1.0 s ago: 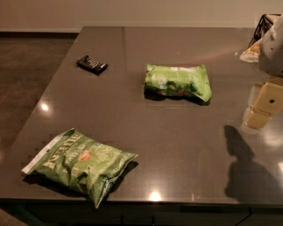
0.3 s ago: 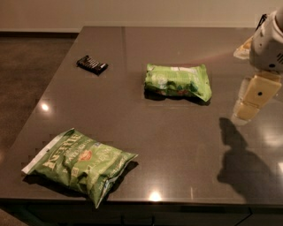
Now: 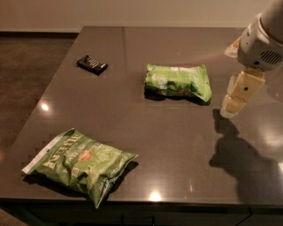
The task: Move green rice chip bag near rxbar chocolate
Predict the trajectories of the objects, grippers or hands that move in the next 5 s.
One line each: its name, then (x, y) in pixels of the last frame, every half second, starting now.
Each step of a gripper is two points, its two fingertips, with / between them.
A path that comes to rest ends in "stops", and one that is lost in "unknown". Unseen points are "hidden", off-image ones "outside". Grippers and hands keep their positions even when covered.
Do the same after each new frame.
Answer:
green rice chip bag: (178, 82) (178, 82) (178, 82) (178, 82) (178, 82) (177, 82) (173, 81) (166, 73) (158, 66) (148, 60) (140, 58)
robot gripper: (226, 115)/(226, 53) (211, 105)/(216, 51) (199, 99)/(206, 51) (186, 98)/(196, 56) (179, 98)/(190, 61) (174, 96)/(184, 66) (170, 90)/(176, 73) (163, 81)/(168, 66) (155, 73)/(161, 60) (145, 68)/(151, 54) (137, 65)/(143, 52)

